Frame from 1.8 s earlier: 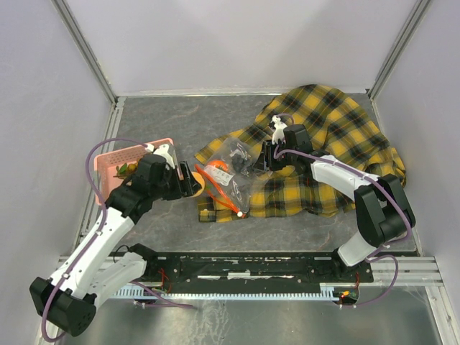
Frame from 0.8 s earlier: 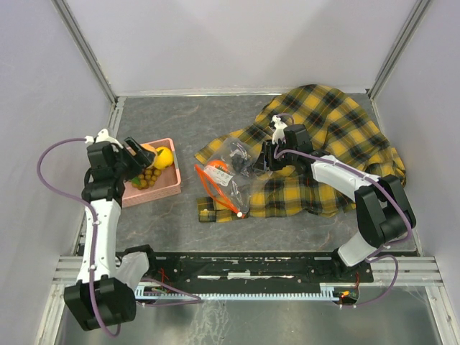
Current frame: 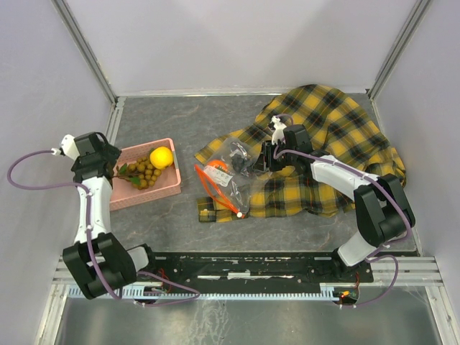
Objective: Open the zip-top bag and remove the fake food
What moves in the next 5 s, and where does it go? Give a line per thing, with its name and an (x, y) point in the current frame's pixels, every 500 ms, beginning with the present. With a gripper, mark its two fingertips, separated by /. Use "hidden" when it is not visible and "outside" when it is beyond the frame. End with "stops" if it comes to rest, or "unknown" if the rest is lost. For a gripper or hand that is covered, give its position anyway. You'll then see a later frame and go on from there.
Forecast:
robot's left gripper: (102, 171)/(112, 153) (103, 178)/(112, 157) (110, 172)/(120, 150) (144, 155)/(155, 142) (166, 160)/(180, 154) (173, 168)/(184, 162) (186, 184)/(195, 180) (199, 195)/(205, 192) (210, 199)/(213, 198) (212, 197)/(215, 196) (215, 188)/(220, 185)
robot's right gripper: (254, 167)/(259, 166) (254, 168)/(260, 168) (254, 167)/(260, 166) (253, 165)/(259, 164) (252, 164)/(258, 163) (253, 164)/(258, 162) (251, 163)/(257, 162) (251, 163)/(257, 162) (251, 163)/(257, 162) (251, 163)/(257, 162) (236, 156)/(242, 154)

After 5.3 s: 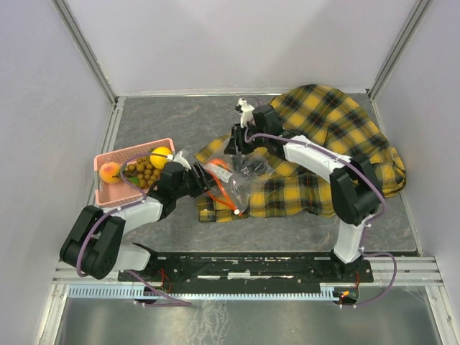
red-orange round fruit: (218, 169) (217, 167) (220, 171) (221, 180) (221, 185) (222, 185) (225, 185) (227, 189) stops
robot's left gripper: (211, 186)/(220, 181) (211, 179)/(221, 172) (208, 177)/(221, 169) (209, 174)/(222, 166) (210, 182)/(224, 174) (210, 188)/(225, 181) (213, 183)/(231, 180) (216, 183)/(235, 185) stops
robot's right gripper: (226, 151)/(231, 150) (218, 147)/(221, 146) (215, 153)/(217, 152) (221, 169)/(222, 169) (221, 168)/(222, 168) (227, 163)/(229, 162) (235, 173)/(236, 172) (235, 178)/(235, 178) (234, 178)/(234, 178) (236, 179)/(237, 179) (241, 174)/(242, 174)

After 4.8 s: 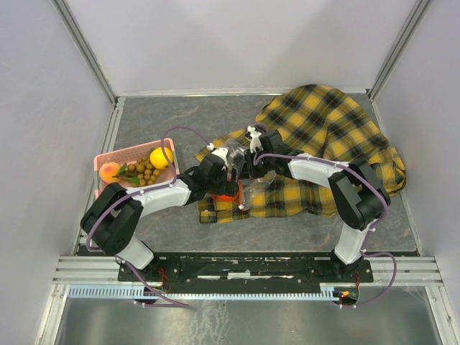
red-orange round fruit: (227, 190) (225, 190) (223, 192) (220, 193) (210, 191) (191, 183) (166, 171) (141, 164) (135, 160) (131, 156) hidden
clear zip-top bag with orange zipper: (241, 175) (241, 175) (240, 175) (238, 175) (235, 176) stops
robot's left gripper: (217, 185)/(237, 188) (214, 183)/(234, 186) (212, 186)/(232, 189) (209, 186)/(229, 189) (199, 186)/(220, 188) (173, 177)/(195, 176) (147, 168)/(168, 161) (126, 165)/(144, 153) (122, 162)/(139, 148) (120, 164)/(136, 148) (120, 158)/(137, 143)
robot's right gripper: (240, 177)/(241, 177) (243, 172)/(243, 172) (241, 168)/(244, 167) (242, 175)/(245, 173) stops

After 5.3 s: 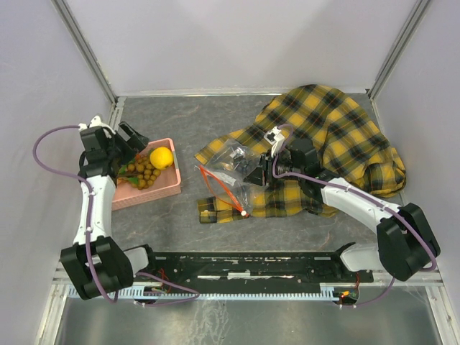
robot's left gripper: (131, 154)/(147, 140) (159, 160)/(172, 151) (190, 175)/(202, 174) (192, 176)/(204, 176) (190, 184)/(200, 182) (199, 190)/(206, 188) (211, 188)/(217, 190) (215, 186)/(221, 187) (224, 182)/(234, 184) stops
robot's right gripper: (244, 179)/(247, 177) (246, 181)/(251, 178) (247, 177)/(253, 174) (228, 189)/(234, 183) (221, 194)/(227, 187) (227, 187)/(229, 185) (226, 180)/(226, 180) (223, 179)/(223, 179) (221, 177)/(221, 177) (227, 175)/(232, 171) (254, 159)/(262, 158)

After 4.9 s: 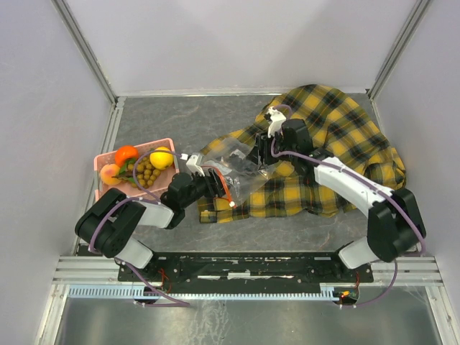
clear zip-top bag with orange zipper: (236, 172) (236, 171) (236, 171) (234, 172) (230, 174) (228, 177) stops
dark fake grapes: (243, 163) (245, 164) (244, 164) (240, 171) (235, 176) (232, 181) stops
robot's left gripper: (223, 180)/(234, 182) (223, 180)/(234, 181) (225, 180)/(235, 181) (225, 180)/(236, 180) (224, 181)/(236, 179) (220, 185)/(232, 182) (222, 185)/(229, 183) (224, 187)/(233, 185) (230, 185)/(231, 184) (221, 178)/(221, 178) (221, 185)/(225, 184)
robot's right gripper: (247, 157)/(256, 154) (249, 155)/(258, 153) (246, 161)/(255, 160) (247, 165)/(249, 165) (244, 167)/(244, 167) (242, 177)/(242, 177) (239, 176)/(239, 176) (237, 178)/(237, 178) (237, 178)/(237, 178) (241, 179)/(241, 179) (243, 179)/(243, 179)

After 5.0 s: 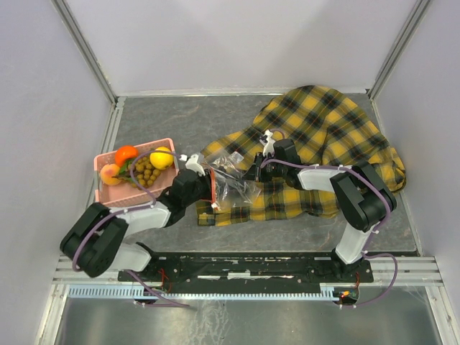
clear zip-top bag with orange zipper: (229, 179) (230, 180) (230, 180) (230, 180) (230, 179) (225, 182) (222, 183) (221, 184) (220, 186) (219, 188) (218, 190)
dark fake grapes: (230, 183) (230, 184) (230, 184) (231, 185) (230, 186) (225, 186) (222, 187) stops
robot's left gripper: (223, 186)/(227, 186) (227, 193)/(237, 189) (227, 192)/(235, 188) (228, 192)/(234, 189) (232, 190)/(239, 187) (227, 189)/(229, 188) (224, 187)/(224, 187) (226, 191)/(227, 190) (224, 193)/(224, 193) (224, 196)/(224, 196) (220, 198)/(220, 198)
robot's right gripper: (243, 179)/(243, 179) (242, 179)/(242, 179) (242, 174)/(247, 173) (244, 177)/(248, 176) (240, 181)/(240, 181) (235, 186)/(235, 186) (234, 188)/(234, 188) (234, 189)/(234, 189) (236, 179)/(243, 180) (229, 181)/(233, 182) (232, 181)/(232, 181)

